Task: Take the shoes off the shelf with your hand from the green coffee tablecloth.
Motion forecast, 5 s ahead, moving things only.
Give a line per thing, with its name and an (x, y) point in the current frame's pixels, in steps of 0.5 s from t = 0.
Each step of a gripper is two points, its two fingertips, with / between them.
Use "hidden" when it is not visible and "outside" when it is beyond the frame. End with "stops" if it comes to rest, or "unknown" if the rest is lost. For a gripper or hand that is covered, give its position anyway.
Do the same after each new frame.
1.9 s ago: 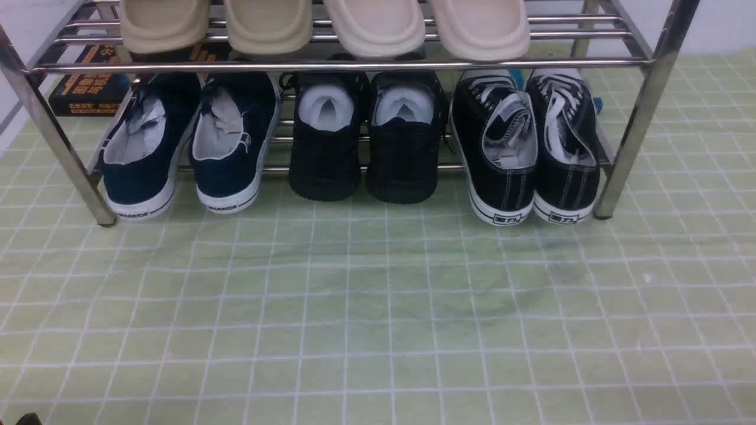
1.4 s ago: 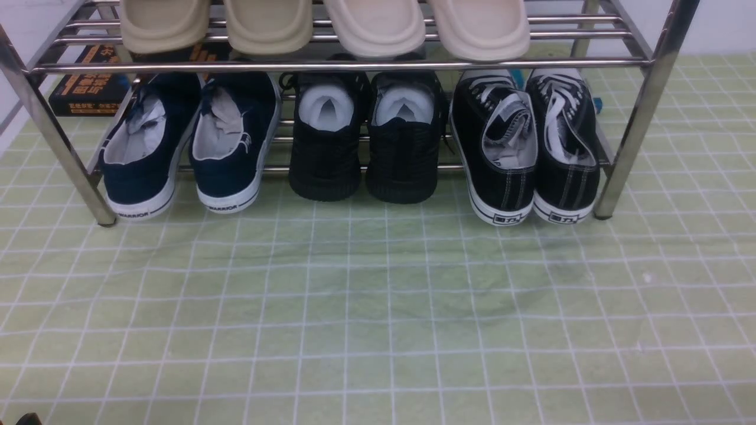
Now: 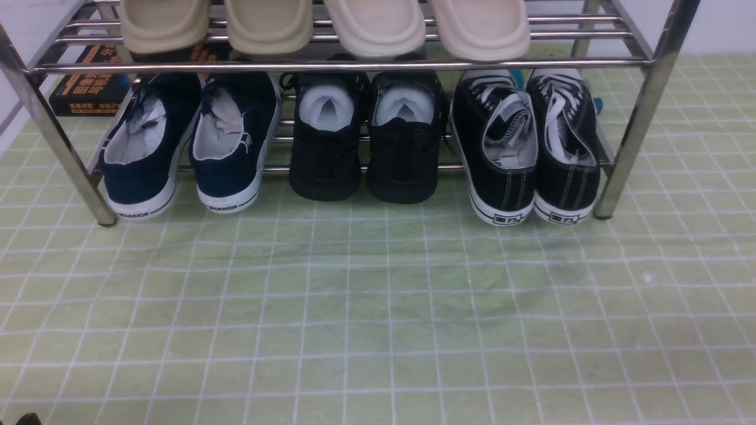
black canvas sneaker with white laces: (495, 144) (495, 144) (495, 144) (495, 144) (495, 144) (495, 144) (495, 144) (495, 144) (505, 139) (527, 132) (538, 137)
black canvas sneaker with white laces: (563, 143) (563, 143) (563, 143) (563, 143) (563, 143) (563, 143) (563, 143) (563, 143) (569, 153) (575, 163) (575, 163)
robot's right gripper: outside (699, 335)/(701, 335) (513, 229)/(530, 223) (463, 188)/(498, 176) (385, 163)/(428, 140) (384, 167)/(429, 141) (452, 178)/(500, 155) (461, 176)/(500, 154) (490, 170)/(491, 169) (521, 138)/(523, 137) (530, 134)/(532, 134)

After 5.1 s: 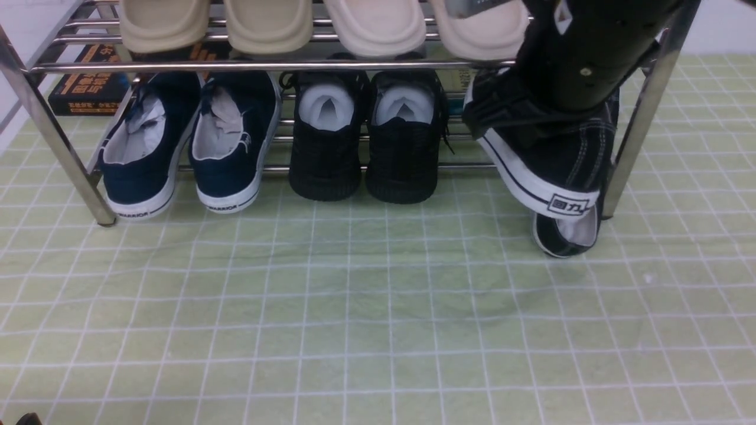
black canvas sneaker with white laces: (540, 138) (581, 208) (516, 313) (436, 349) (435, 330) (433, 329) (421, 328) stops
black canvas sneaker with white laces: (575, 163) (574, 142) (572, 145) (571, 152) stops
robot's right gripper: (527, 132)/(529, 131) (591, 103)/(594, 103) (532, 370)/(534, 368) (394, 366)/(396, 365) (413, 337)/(416, 335) (408, 315)/(412, 314) (373, 356)/(409, 344) (445, 212)/(454, 208) (595, 183)/(609, 180) (522, 170)/(563, 165) (548, 172)/(557, 170)

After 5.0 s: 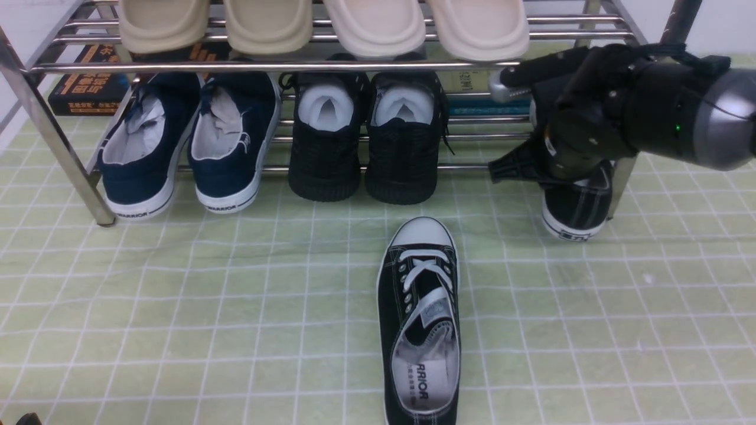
black canvas sneaker with white laces: (573, 156) (560, 218) (547, 279) (529, 315) (519, 314) (512, 315) stops
robot's right gripper: (548, 172)/(557, 170) (612, 214)/(614, 214) (532, 304)/(534, 304) (503, 315)/(506, 315) (487, 312)/(492, 311) (470, 317)/(511, 304) (580, 211)/(580, 211) (661, 316)/(662, 316) (643, 376)/(643, 375) (733, 384)/(735, 383) outside

